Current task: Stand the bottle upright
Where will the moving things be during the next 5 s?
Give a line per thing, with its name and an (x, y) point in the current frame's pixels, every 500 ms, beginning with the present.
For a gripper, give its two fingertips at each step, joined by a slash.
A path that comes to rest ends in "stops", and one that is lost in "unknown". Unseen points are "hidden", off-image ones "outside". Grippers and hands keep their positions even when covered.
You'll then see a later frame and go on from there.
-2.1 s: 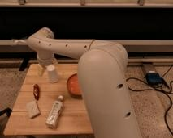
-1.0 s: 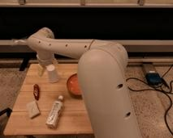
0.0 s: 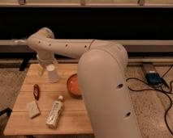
clear plastic bottle with white label: (55, 112) (55, 112) (55, 112) (55, 112) (55, 112) (55, 112) (55, 112) (55, 113) (55, 112) (55, 109) (58, 106)
robot's right gripper: (41, 76)/(55, 65) (42, 77)/(56, 65) (40, 88)/(57, 75) (45, 104)/(62, 91) (44, 112)/(62, 100) (42, 114)/(61, 104) (44, 115)/(62, 105) (45, 114)/(62, 105) (49, 110)/(56, 106) (50, 106)/(51, 105) (51, 105)/(53, 102)

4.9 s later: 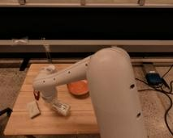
clear plastic bottle with white label: (57, 106) (62, 105) (66, 104) (68, 104) (68, 104) (67, 104) (67, 104) (67, 104) (67, 104) (67, 104) hidden
robot's right gripper: (51, 105)/(52, 103) (53, 109)/(58, 97) (59, 108)/(64, 94) (61, 110)/(65, 97) (58, 110)/(62, 96) (53, 108)/(57, 94) (51, 107)/(55, 93) (51, 107)/(54, 93) (53, 107)/(55, 93) (54, 107)/(55, 93) (54, 108)/(56, 94)

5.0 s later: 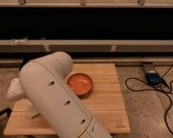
clear plastic bottle with white label: hidden hidden hidden hidden (68, 102) (66, 102) (63, 102) (60, 102) (58, 101) (57, 100) (56, 99)
robot's right gripper: (54, 108)/(56, 94) (54, 108)/(55, 94) (54, 108)/(55, 95) (54, 106)/(55, 97) (54, 102)/(54, 101) (52, 100)/(52, 99) (48, 99)/(49, 97) (46, 97)/(46, 95) (45, 95)/(45, 94) (44, 94)/(45, 92) (45, 92)/(45, 91)

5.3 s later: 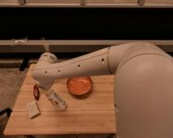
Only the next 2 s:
clear plastic bottle with white label: (55, 99) (55, 98) (54, 97) (53, 96) (53, 96)
robot's right gripper: (45, 91)/(46, 89) (46, 89)/(47, 88) (46, 87)/(47, 86) stops

